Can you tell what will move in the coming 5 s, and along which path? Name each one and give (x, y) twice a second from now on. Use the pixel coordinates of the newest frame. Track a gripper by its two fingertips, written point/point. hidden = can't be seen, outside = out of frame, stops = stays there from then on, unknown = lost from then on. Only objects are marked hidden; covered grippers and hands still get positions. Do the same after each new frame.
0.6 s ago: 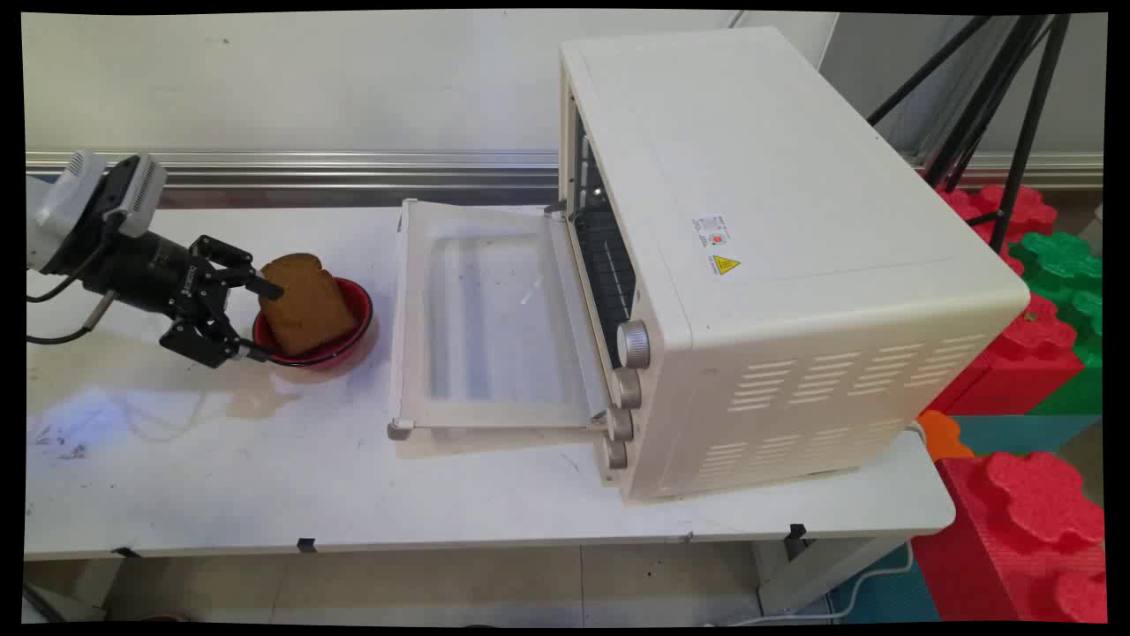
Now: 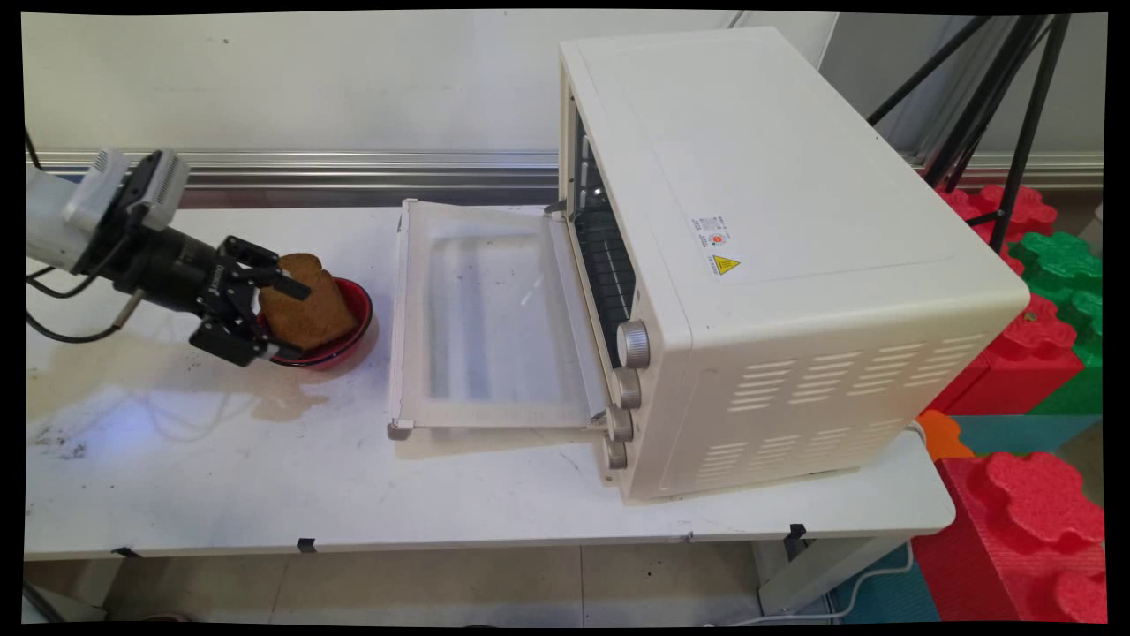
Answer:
glass oven door with handle: (489, 316) (489, 316) (489, 316) (489, 316) (489, 316) (489, 316) (489, 314) (489, 308) (493, 298) (501, 284) (516, 269)
black robot gripper: (309, 293)/(297, 355) (334, 315)/(321, 377) (359, 337)/(345, 399) (374, 368)/(364, 416) (381, 397)/(376, 413) (389, 398)/(385, 405) (398, 382)/(395, 389) (405, 358)/(403, 365) (416, 332)/(415, 339) (432, 304)/(430, 311) (460, 276)/(458, 284)

